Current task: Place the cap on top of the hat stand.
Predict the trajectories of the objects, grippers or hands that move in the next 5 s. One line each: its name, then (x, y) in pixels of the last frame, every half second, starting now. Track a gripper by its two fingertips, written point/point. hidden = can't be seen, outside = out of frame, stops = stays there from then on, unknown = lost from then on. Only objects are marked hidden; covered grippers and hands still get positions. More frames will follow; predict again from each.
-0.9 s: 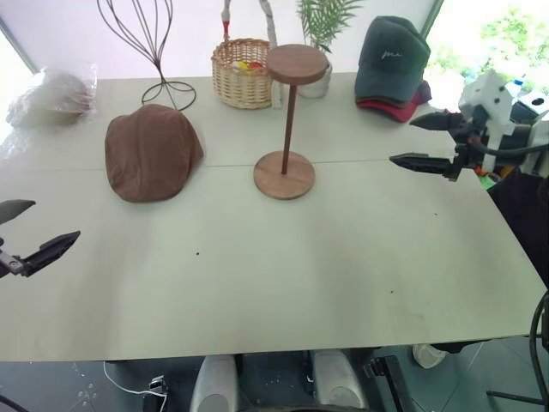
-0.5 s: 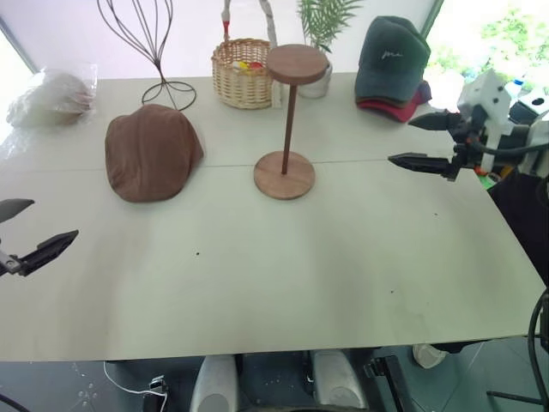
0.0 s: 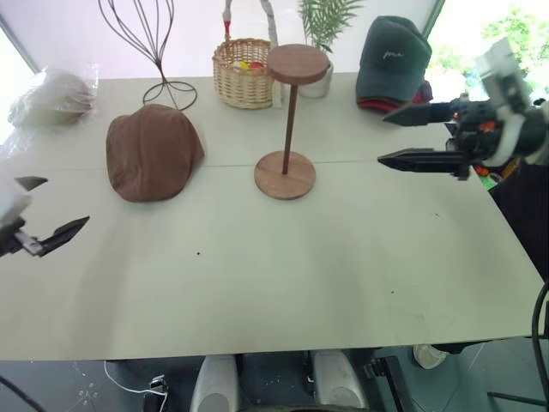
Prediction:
brown flat cap: (152, 154) (156, 153) (160, 152) (165, 147) (169, 142) (158, 81) (244, 16) (305, 52) (307, 99) (311, 100) (305, 99)
left gripper: (48, 179)/(89, 217) (104, 164)/(133, 202) (136, 165)/(148, 196) (145, 156)/(151, 181) (143, 151)/(147, 164) (118, 93)/(120, 99) (179, 15)/(181, 19) (249, 45)/(248, 50) (262, 54)/(265, 70) (200, 45)/(226, 106) (169, 88)/(195, 133)
right gripper: (383, 118)/(377, 159) (360, 118)/(363, 168) (358, 113)/(355, 163) (356, 108)/(351, 157) (355, 107)/(349, 155) (371, 101)/(365, 153) (408, 73)/(396, 126) (417, 59)/(402, 112) (421, 54)/(402, 106) (413, 62)/(395, 112) (366, 98)/(348, 157)

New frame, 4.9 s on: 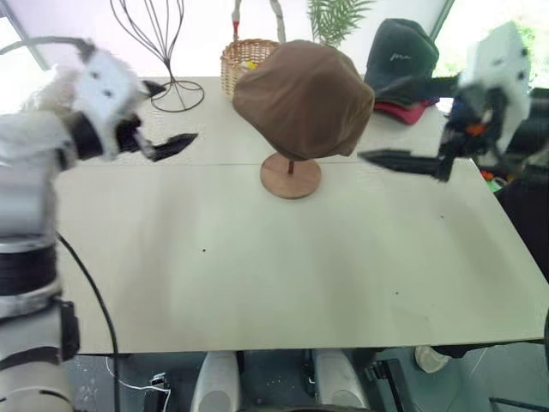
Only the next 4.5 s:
brown flat cap: (305, 100) (303, 99) (302, 99) (300, 99) (300, 97) (285, 83) (286, 76) (302, 83) (298, 92) (297, 93)
left gripper: (166, 88)/(197, 135) (177, 88)/(184, 125) (181, 83)/(178, 118) (182, 80)/(180, 117) (183, 79)/(181, 118) (183, 81)/(180, 120) (179, 80)/(178, 121) (173, 79)/(173, 121) (180, 79)/(179, 121) (184, 74)/(183, 117)
right gripper: (374, 94)/(358, 154) (336, 111)/(310, 166) (306, 112)/(276, 166) (295, 103)/(271, 156) (286, 109)/(279, 135) (272, 94)/(278, 102) (287, 75)/(293, 87) (311, 76)/(315, 93) (323, 70)/(302, 134) (353, 107)/(335, 169)

